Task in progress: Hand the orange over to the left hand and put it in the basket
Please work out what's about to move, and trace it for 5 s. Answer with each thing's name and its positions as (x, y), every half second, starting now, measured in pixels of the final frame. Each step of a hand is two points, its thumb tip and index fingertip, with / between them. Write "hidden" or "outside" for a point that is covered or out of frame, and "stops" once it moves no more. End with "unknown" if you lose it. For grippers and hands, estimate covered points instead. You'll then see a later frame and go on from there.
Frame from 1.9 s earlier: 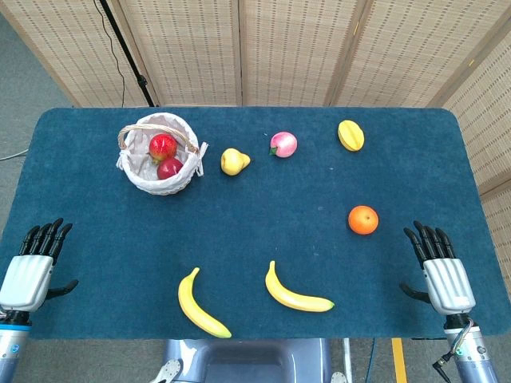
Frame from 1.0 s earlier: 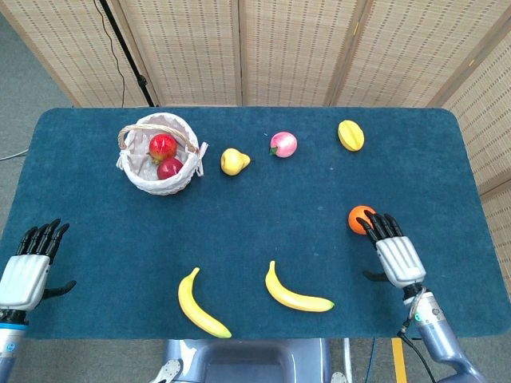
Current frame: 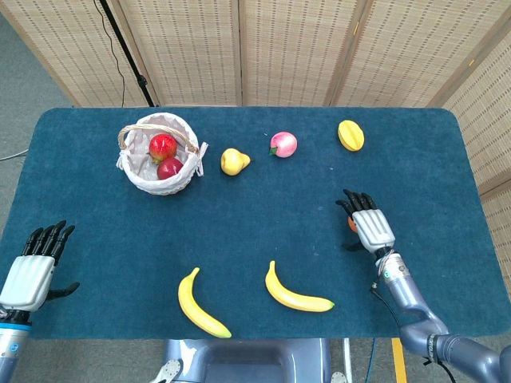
orange: (363, 219) (365, 222) (371, 225) (355, 235) (319, 241) (276, 239) (256, 227) (253, 225) (251, 225) (249, 231) (249, 231)
right hand: (342, 245)/(336, 202) (348, 240)/(347, 214) (354, 239)/(355, 219) (340, 249)/(340, 230) (306, 256)/(303, 237) (264, 255)/(260, 235) (244, 240)/(241, 222) (240, 239)/(237, 217) (240, 239)/(230, 203) (267, 239)/(255, 203) (346, 250)/(337, 214)

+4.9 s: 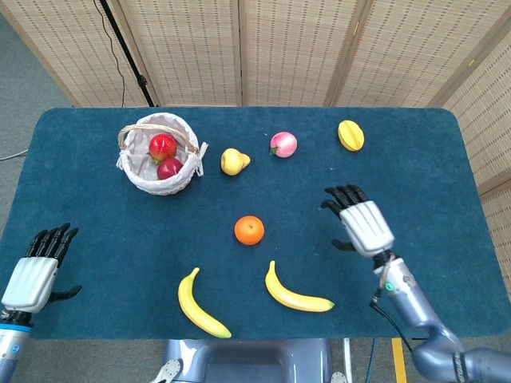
orange: (249, 231) (249, 231) (249, 231) (249, 231) (249, 231) (249, 231) (249, 231) (249, 237) (248, 237) (234, 226) (178, 208)
left hand: (81, 287)/(77, 229) (89, 283)/(85, 226) (149, 263)/(156, 208) (206, 274)/(223, 219) (220, 262)/(236, 211) (234, 248)/(249, 198) (240, 255)/(254, 207) (236, 250)/(247, 218) (234, 246)/(242, 221) (220, 237)/(227, 210) (164, 222)/(168, 192)
right hand: (332, 242)/(322, 206) (400, 282)/(398, 248) (414, 305)/(415, 269) (423, 308)/(427, 271) (428, 310)/(434, 274) (425, 313)/(430, 276) (425, 316)/(430, 279) (417, 324)/(421, 288) (415, 326)/(418, 291) (416, 323)/(419, 289) (415, 322)/(418, 287)

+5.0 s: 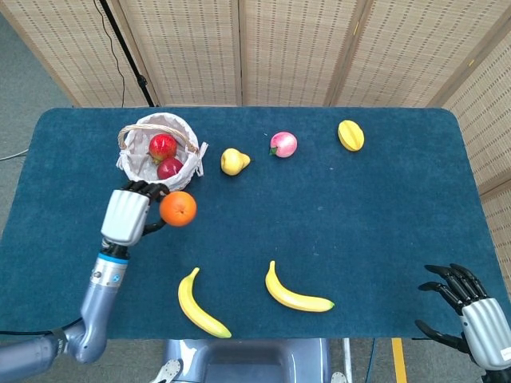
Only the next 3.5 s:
orange: (178, 208) (126, 196) (102, 179) (120, 162) (139, 163) (149, 171) stops
left hand: (164, 222)/(168, 192) (112, 210)/(114, 180) (89, 193)/(90, 164) (108, 175)/(109, 148) (127, 175)/(129, 136) (131, 190)/(135, 132) (99, 228)/(92, 168) (82, 274)/(72, 215)
right hand: (415, 322)/(418, 287) (414, 323)/(417, 290) (412, 326)/(415, 293) (412, 328)/(414, 295) (412, 329)/(414, 296) (412, 328)/(414, 295) (407, 312)/(408, 277) (400, 284)/(402, 237)

